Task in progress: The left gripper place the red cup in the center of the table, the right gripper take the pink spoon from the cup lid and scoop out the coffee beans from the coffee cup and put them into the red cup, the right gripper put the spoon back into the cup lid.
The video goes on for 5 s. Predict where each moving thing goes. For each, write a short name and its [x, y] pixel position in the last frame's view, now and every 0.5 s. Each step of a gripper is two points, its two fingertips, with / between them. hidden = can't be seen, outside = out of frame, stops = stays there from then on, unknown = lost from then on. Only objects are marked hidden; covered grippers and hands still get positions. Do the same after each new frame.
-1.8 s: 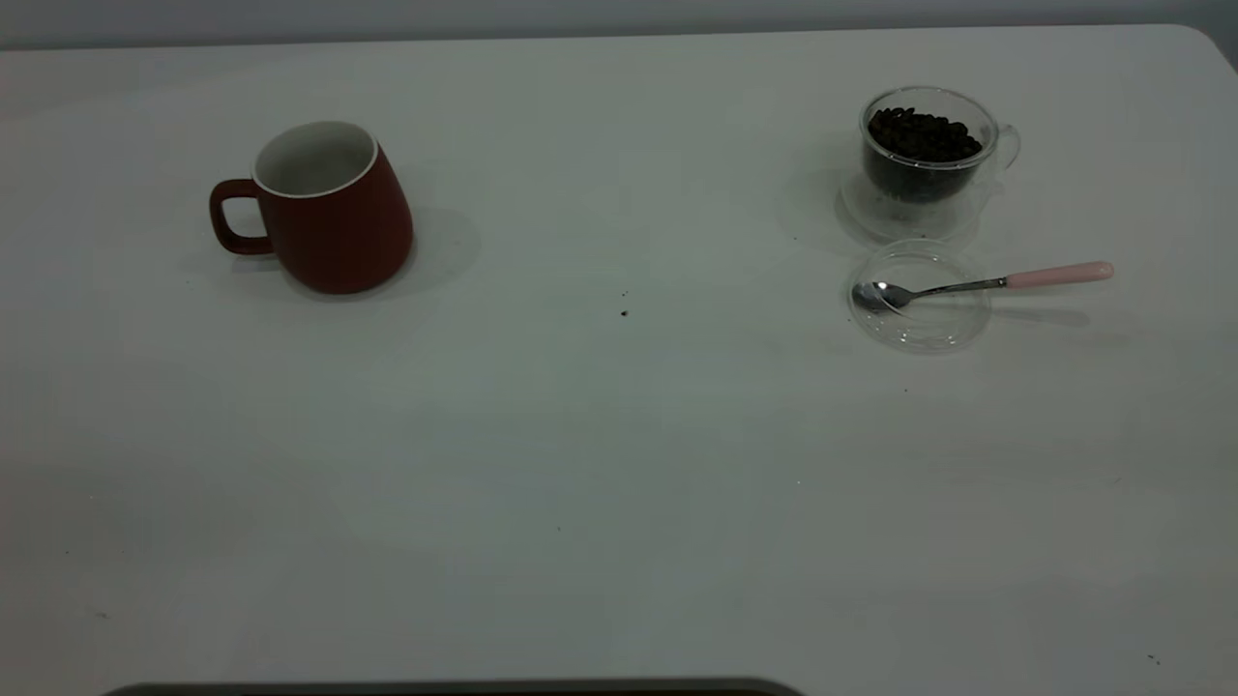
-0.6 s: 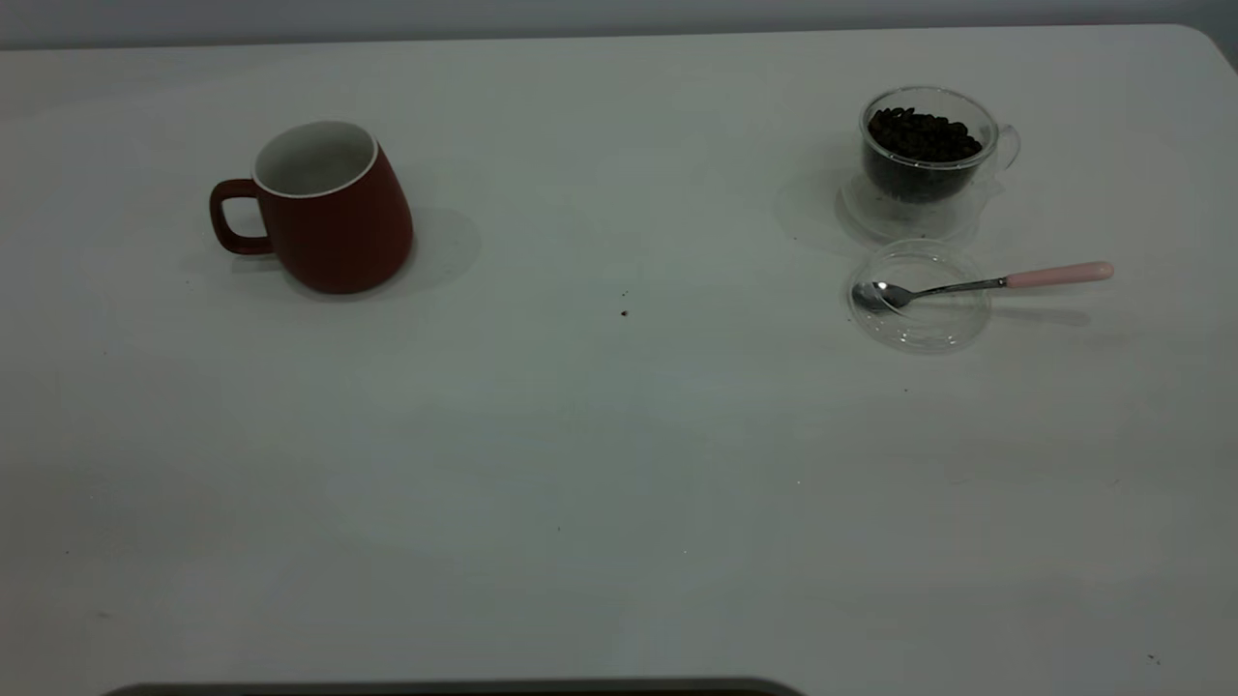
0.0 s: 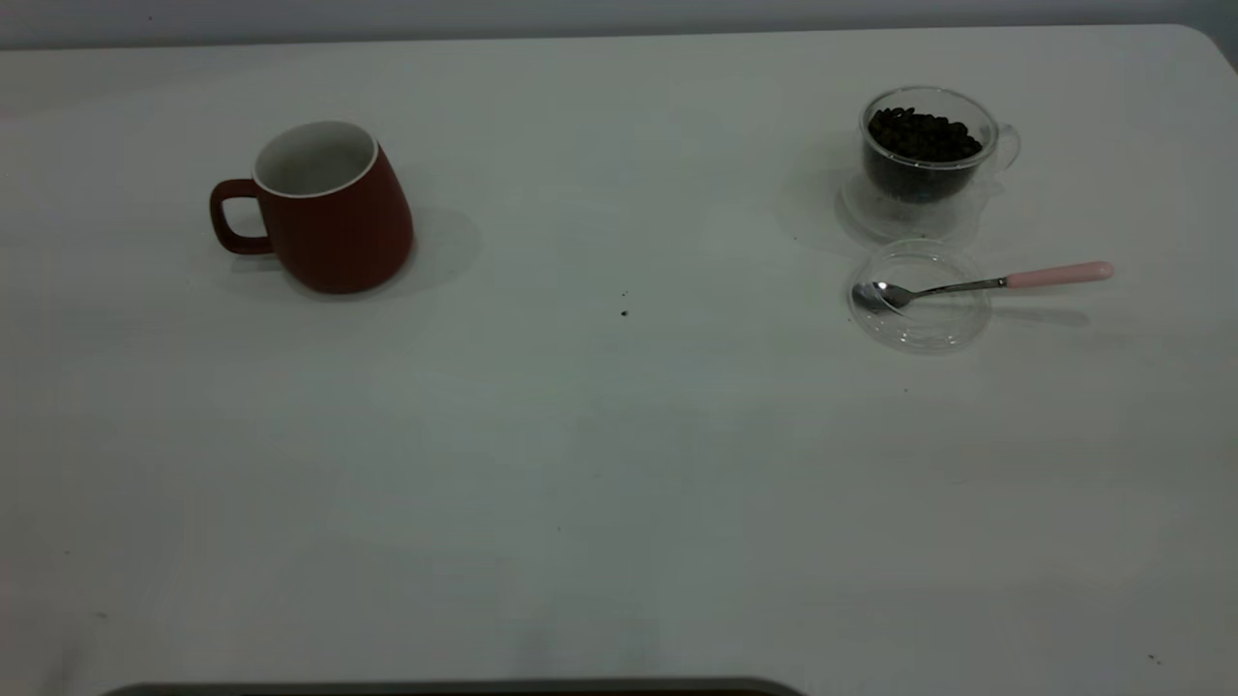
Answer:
red cup: [325, 209] [325, 209] [325, 209] [325, 209] [339, 209] [400, 211] [496, 211] [540, 215] stops
robot's left gripper: outside outside outside/[56, 111] [140, 121]/[170, 166] [216, 172]/[226, 223] [326, 190]/[329, 242] [433, 183]/[439, 238] [477, 181]/[483, 238] [425, 105]/[435, 162] outside outside

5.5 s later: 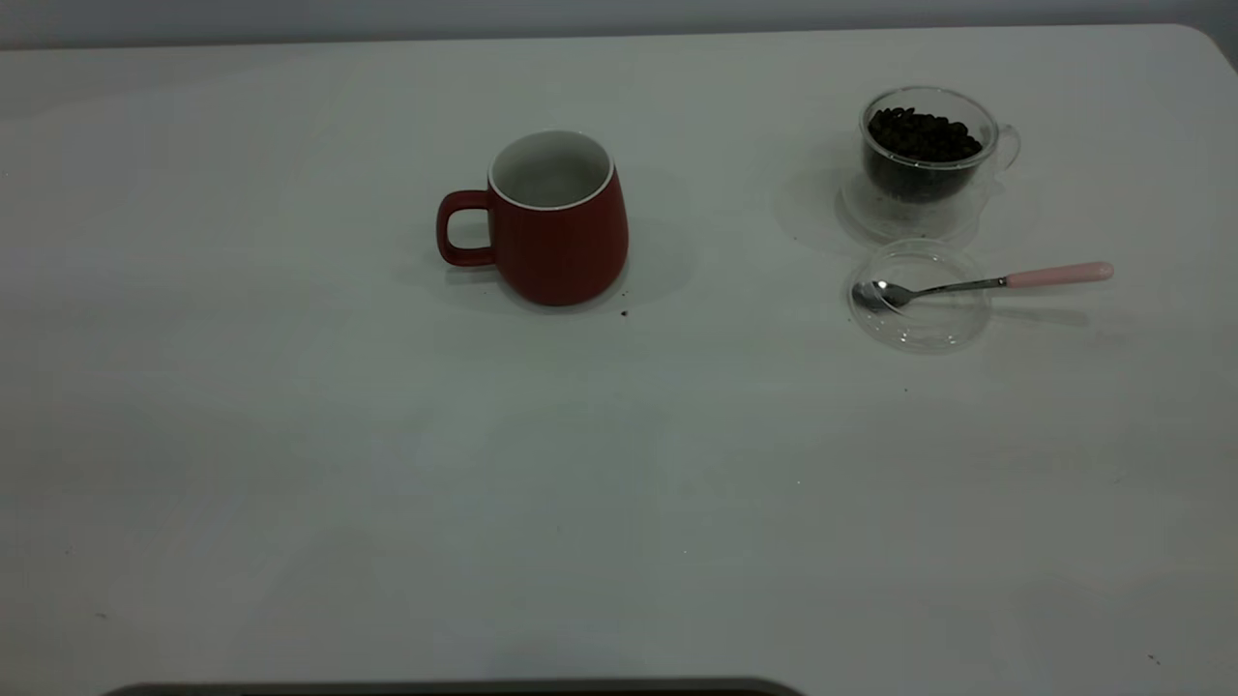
robot's right gripper: outside outside outside outside outside outside outside [1192, 99]/outside [1116, 198]/[1178, 227] [1123, 205]/[1165, 248] [1073, 242]/[1105, 292]

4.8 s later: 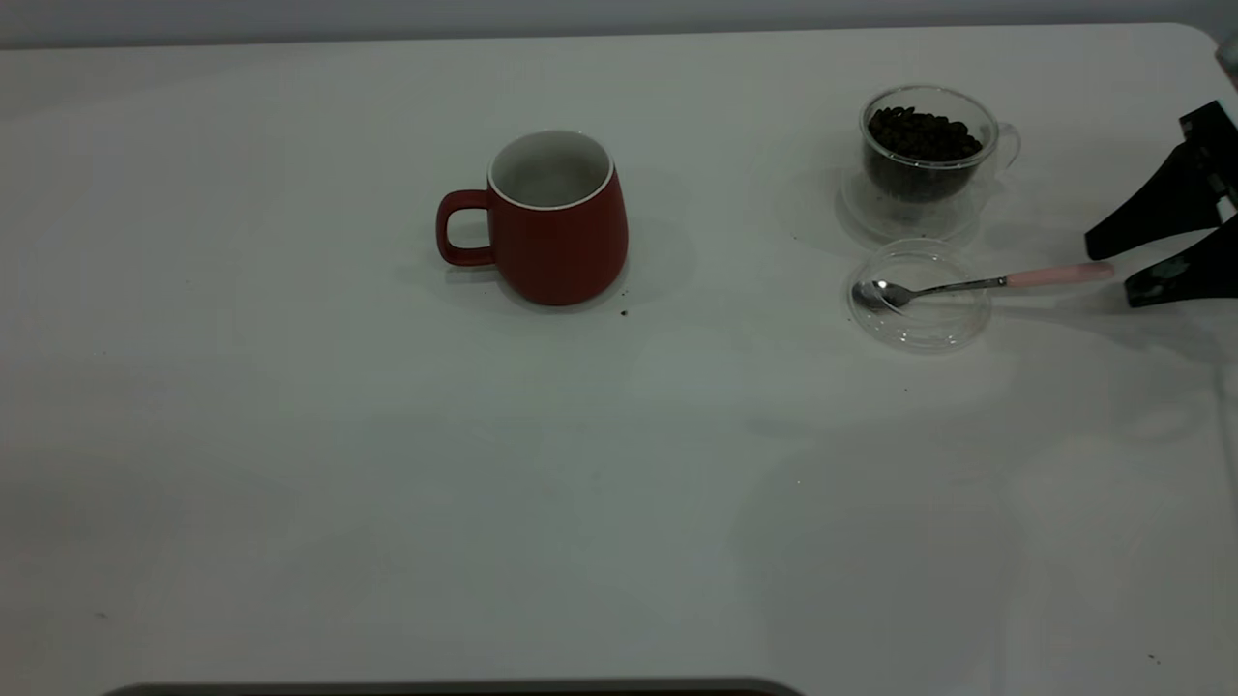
pink-handled spoon: [988, 284] [988, 284] [988, 284] [998, 265] [1014, 219] [1026, 20] [1038, 105] [1027, 115] [1018, 119] [1030, 118] [1044, 101]
robot's right gripper: [1089, 248]/[1126, 295] [1054, 256]/[1082, 308] [1025, 255]/[1053, 306] [1033, 270]/[1039, 283] [1085, 208]/[1089, 217] [1106, 1]/[1110, 11] [1091, 99]/[1097, 108] [1073, 120]/[1078, 130] [1067, 107]/[1071, 119] [1086, 112]/[1089, 124] [1105, 92]/[1107, 105]

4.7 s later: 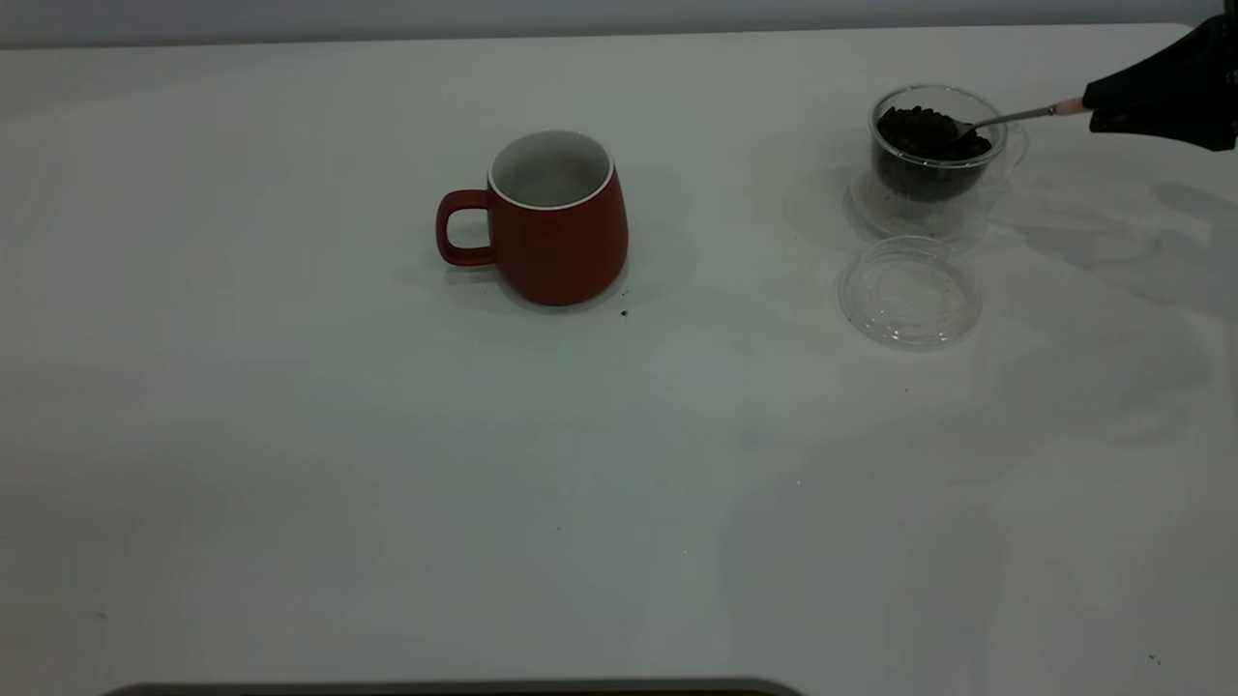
pink-handled spoon: [1035, 114] [1051, 91] [1057, 71] [1015, 58] [858, 49] [685, 57] [647, 103] [650, 85] [812, 100] [964, 192] [993, 247]
robot's right gripper: [1090, 105]/[1092, 118] [1129, 86]/[1130, 100] [1133, 63]/[1133, 77] [1083, 52]/[1083, 67] [929, 32]/[930, 47] [748, 44]/[751, 59] [712, 99]/[718, 110] [700, 66]/[707, 69] [908, 42]/[912, 50] [1068, 159]/[1072, 167] [1059, 231]/[1064, 240]

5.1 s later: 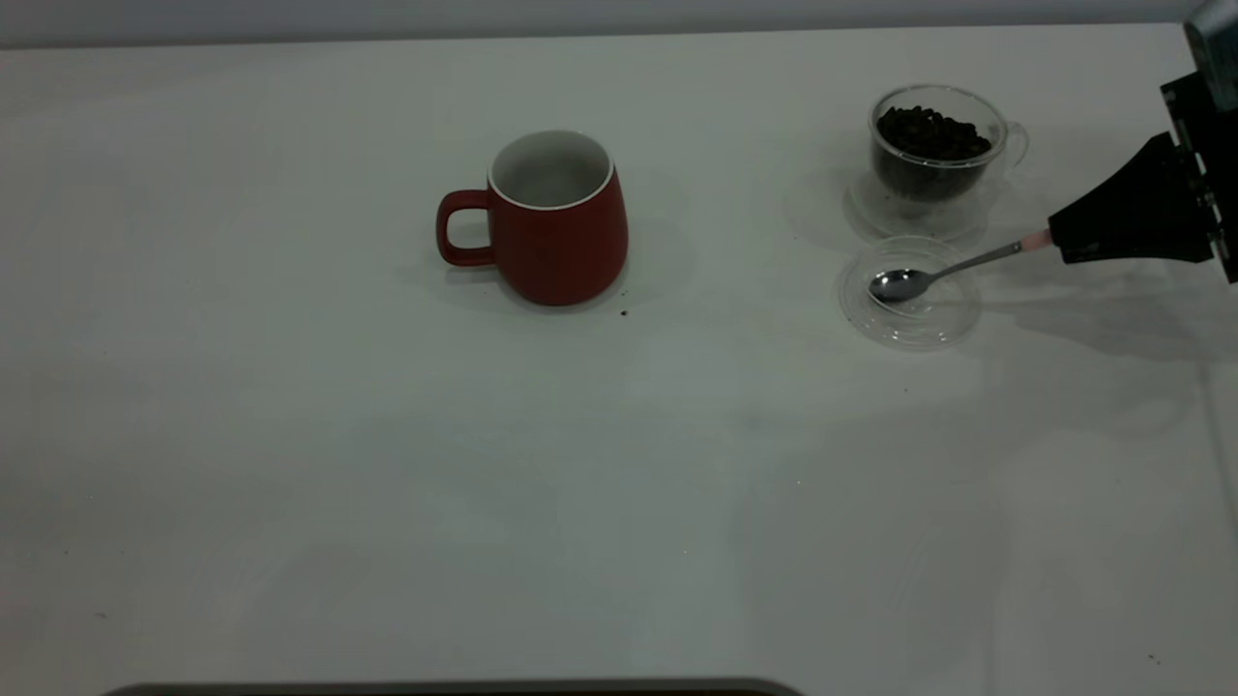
pink-handled spoon: [992, 255] [984, 265] [976, 275] stops
robot's right gripper: [1057, 236]/[1061, 246] [1037, 252]/[1043, 263] [1025, 242]/[1052, 286] [1016, 220]/[1056, 256] [1081, 37]/[1122, 78] [1230, 29]/outside outside outside outside outside outside

